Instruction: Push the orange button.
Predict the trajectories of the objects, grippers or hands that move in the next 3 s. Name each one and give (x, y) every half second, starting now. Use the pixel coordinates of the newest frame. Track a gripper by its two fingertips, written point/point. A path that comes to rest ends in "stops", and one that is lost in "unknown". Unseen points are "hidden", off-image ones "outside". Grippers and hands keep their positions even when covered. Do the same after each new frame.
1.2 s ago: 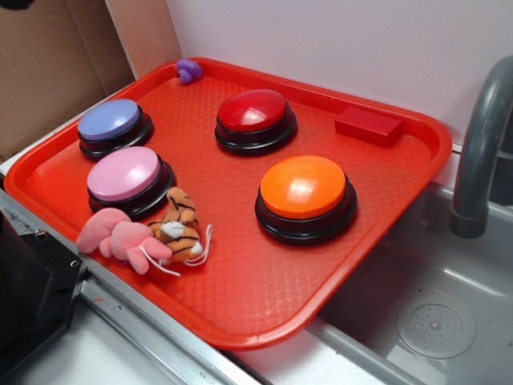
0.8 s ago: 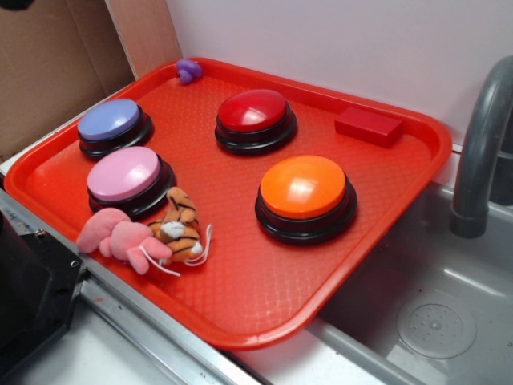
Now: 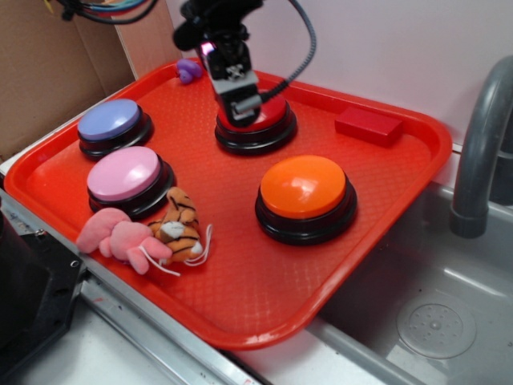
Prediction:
robot's right gripper: (222, 71)/(245, 111) (272, 133)/(300, 166) (308, 158)/(333, 197) (303, 153)/(326, 194) (289, 100)/(305, 141) (280, 94)/(298, 135) (276, 81)/(297, 120)

